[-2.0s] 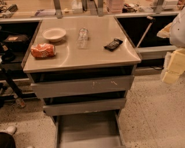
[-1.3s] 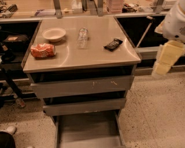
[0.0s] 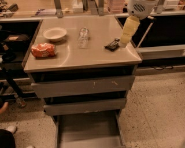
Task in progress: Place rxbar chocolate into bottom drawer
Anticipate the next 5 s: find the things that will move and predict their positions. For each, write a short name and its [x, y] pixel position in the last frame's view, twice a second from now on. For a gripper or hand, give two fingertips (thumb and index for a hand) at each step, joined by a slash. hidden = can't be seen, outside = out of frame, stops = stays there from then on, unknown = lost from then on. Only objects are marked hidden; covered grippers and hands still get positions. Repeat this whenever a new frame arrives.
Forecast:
robot gripper with yellow fingers: [122, 47]/[124, 42] [116, 43]/[118, 39] [111, 44]/[115, 38] [108, 46]/[113, 39] [107, 48]/[114, 41] [106, 49]/[113, 41] [106, 52]/[114, 43] [106, 55]/[114, 44] [107, 55]/[114, 45] [107, 54]/[112, 46] [107, 54]/[110, 48]
human hand: [7, 103]/[1, 110] outside outside [6, 114]/[19, 114] outside [1, 122]/[8, 113] [1, 124]/[12, 114] [3, 125]/[7, 119] outside outside outside

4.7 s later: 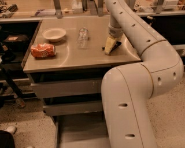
black rxbar chocolate bar: [112, 47] [110, 47] [110, 48] [114, 48] [124, 51] [130, 55] [130, 56] [129, 56] [131, 62] [132, 71] [134, 80]
robot gripper with yellow fingers: [107, 54]/[111, 47] [107, 54]/[110, 49] [108, 53]/[110, 49] [112, 53]/[114, 49] [121, 57]/[122, 52] [127, 61]/[126, 57] [127, 62]/[126, 57] [126, 63]/[126, 58] [127, 69]/[127, 64] [129, 78]/[128, 73] [130, 87]/[129, 82]

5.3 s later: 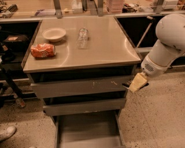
black rxbar chocolate bar: [135, 85] [131, 100] [127, 108] [121, 116] [116, 121] [111, 126] [104, 133] [98, 136] [95, 137] [94, 138] [95, 136]
robot gripper with yellow fingers: [132, 92]/[131, 86] [127, 107]/[127, 101] [123, 114]/[123, 109] [116, 121]/[116, 116] [112, 126]/[111, 121] [107, 130]/[107, 126] [101, 138]/[100, 133] [94, 140]/[94, 135] [91, 141]/[91, 137] [90, 141]/[89, 137] [90, 138]/[90, 135]

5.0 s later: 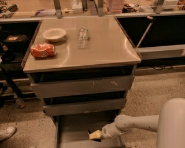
black rxbar chocolate bar: [95, 136] [94, 137] [92, 137] [90, 135] [87, 134] [86, 133] [85, 132] stops
robot gripper with yellow fingers: [90, 138]/[90, 135] [89, 139]/[89, 136] [87, 138]/[87, 135] [84, 137]/[85, 134] [82, 136]/[83, 133] [81, 135]/[81, 132] [80, 134]/[81, 132] [80, 134]/[81, 131] [79, 133]/[80, 130] [79, 133]/[80, 130] [80, 134]/[81, 130]

